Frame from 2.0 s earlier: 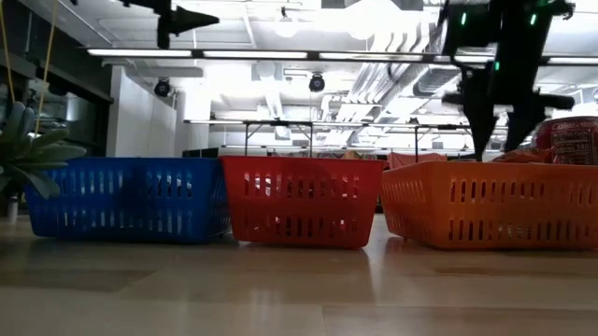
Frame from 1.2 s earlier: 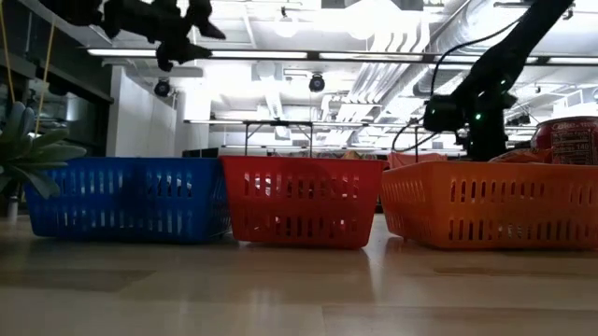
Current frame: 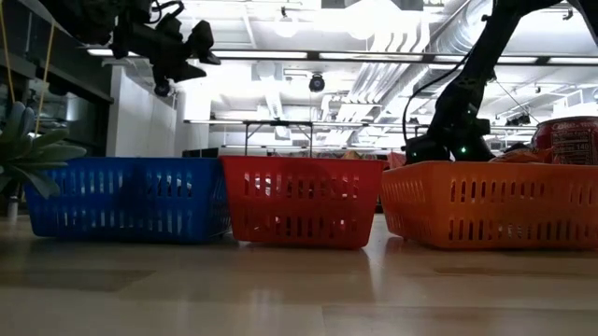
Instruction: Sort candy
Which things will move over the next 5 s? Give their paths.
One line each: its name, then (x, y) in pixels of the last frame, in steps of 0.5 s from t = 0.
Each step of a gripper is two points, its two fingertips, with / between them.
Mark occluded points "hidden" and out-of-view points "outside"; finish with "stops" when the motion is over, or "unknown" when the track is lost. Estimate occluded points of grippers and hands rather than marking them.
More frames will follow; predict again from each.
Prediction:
robot's left gripper: (208, 73)/(221, 63) (208, 63)/(221, 52) (209, 65)/(220, 54) (206, 68)/(215, 55) (206, 67)/(215, 55) (206, 67)/(216, 55) (212, 65)/(221, 52) (214, 65)/(223, 52) (213, 69)/(222, 55) (247, 86)/(253, 68) (237, 108)/(240, 83)
robot's right gripper: (498, 207)/(507, 202) (491, 200)/(491, 200) (440, 174)/(440, 174) (477, 193)/(477, 193) (507, 183)/(507, 183) (502, 199)/(502, 199) (491, 213)/(491, 213) (467, 214)/(467, 214) (433, 151)/(433, 151) (437, 138)/(439, 139) (412, 103)/(422, 114)

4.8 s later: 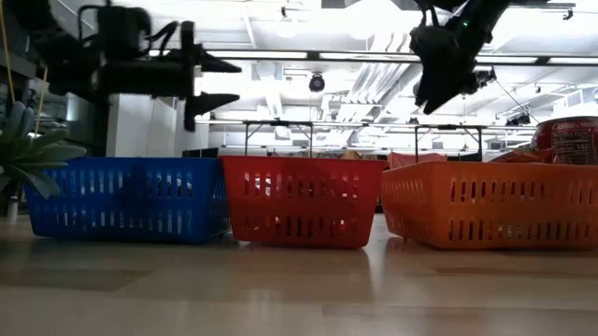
small candy packet: hidden hidden hidden hidden hidden hidden (429, 103) (395, 29) (375, 7) (372, 5) (368, 3)
robot's left gripper: (242, 96)/(244, 73) (258, 100)/(259, 83) (262, 113)/(268, 104) (259, 116)/(267, 106) (260, 113)/(268, 102) (259, 75)/(267, 60) (240, 36)/(246, 14) (286, 33)/(290, 10) outside outside outside
robot's right gripper: (417, 107)/(425, 114) (429, 122)/(437, 133) (460, 167)/(457, 172) (453, 198)/(446, 195) (449, 221)/(441, 215) (445, 216)/(445, 216) (412, 99)/(412, 99) outside outside outside outside

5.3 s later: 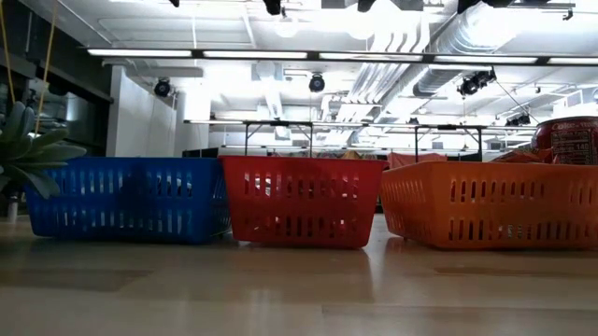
small candy packet: (366, 2) (362, 1) (359, 1) hidden (228, 11) (197, 71) (158, 146) (150, 161) stops
robot's left gripper: outside outside outside outside (238, 23)/(238, 23) (197, 89)/(197, 89) (166, 149)/(154, 141) (242, 35)/(251, 18) (213, 27)/(222, 3) (220, 48)/(222, 20) (194, 61)/(193, 35)
robot's right gripper: outside outside outside outside outside/(395, 18) (418, 14)/(416, 39) (418, 15)/(416, 39) outside/(411, 25) (402, 2)/(403, 29) outside/(396, 14) outside/(433, 14)

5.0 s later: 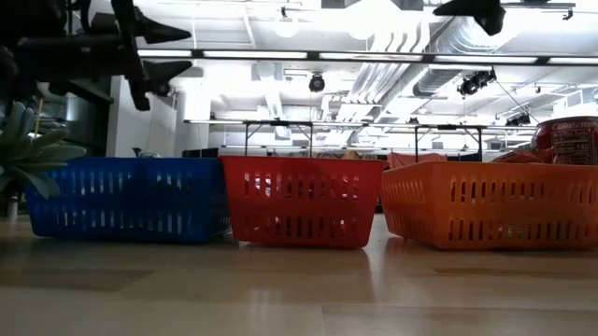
robot's left gripper: (194, 61)/(193, 35) (187, 70)/(188, 51) (175, 65)/(175, 62) (165, 67)/(165, 67) (165, 94)/(165, 94) stops
robot's right gripper: outside/(433, 14) outside outside outside/(456, 3) outside outside (481, 9)/(480, 10) (473, 71)/(473, 71) (471, 93)/(470, 93) stops

